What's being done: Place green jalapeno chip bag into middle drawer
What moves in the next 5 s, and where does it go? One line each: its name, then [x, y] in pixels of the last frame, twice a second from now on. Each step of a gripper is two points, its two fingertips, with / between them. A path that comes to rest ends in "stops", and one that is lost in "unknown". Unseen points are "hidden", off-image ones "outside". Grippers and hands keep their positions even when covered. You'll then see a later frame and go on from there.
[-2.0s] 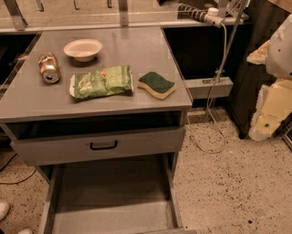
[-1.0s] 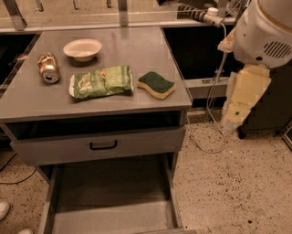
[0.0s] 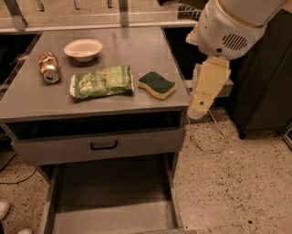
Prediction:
robot gripper: [194, 117]/[187, 40] [168, 102]/[162, 31] [151, 89]/[148, 24] [125, 81]/[126, 20] [115, 75]/[115, 20] [113, 74]/[112, 22] [114, 74]/[112, 25] [113, 79]/[111, 33] [109, 85]/[108, 42] [104, 90]/[104, 49] [99, 96]/[99, 56]

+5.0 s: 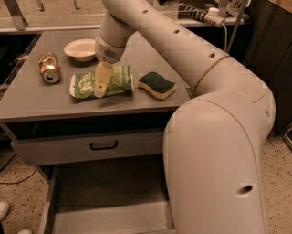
green jalapeno chip bag: [102, 83] [102, 83] [103, 82] [103, 80] [104, 79] [104, 78] [104, 78] [105, 80] [104, 85] [108, 98] [109, 114]
robot gripper: [99, 96]/[99, 56] [97, 100]/[98, 60] [96, 98]/[97, 66] [96, 94]/[97, 73] [96, 89]/[97, 80] [96, 88]/[97, 80] [96, 87]/[97, 79] [95, 88]/[96, 80] [93, 92]/[94, 85] [93, 104]/[95, 97] [92, 118]/[94, 110]

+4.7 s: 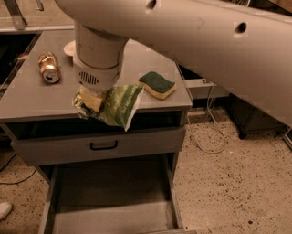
green jalapeno chip bag: [109, 105] [109, 118] [106, 139] [102, 163] [98, 188] [103, 206] [103, 207] [104, 207] [111, 205] [115, 202] [113, 203]
robot gripper: [92, 110]/[94, 103] [92, 122]/[94, 114] [89, 141]/[92, 134] [85, 165]/[88, 158] [81, 188]/[85, 182] [89, 207]/[92, 201] [90, 208]/[93, 202] [92, 208]/[95, 202] [100, 205]/[103, 200] [105, 202]/[108, 197] [104, 202]/[107, 197]

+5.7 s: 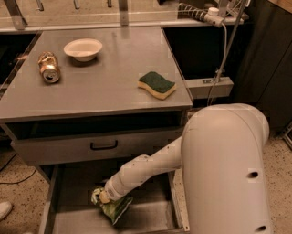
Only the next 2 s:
green jalapeno chip bag: [112, 204] [111, 205] [111, 205] [110, 206] [107, 208]
robot gripper: [103, 202]/[105, 197] [102, 203]/[105, 198] [102, 203]/[105, 198] [98, 206]/[102, 195] [87, 214]/[95, 187]

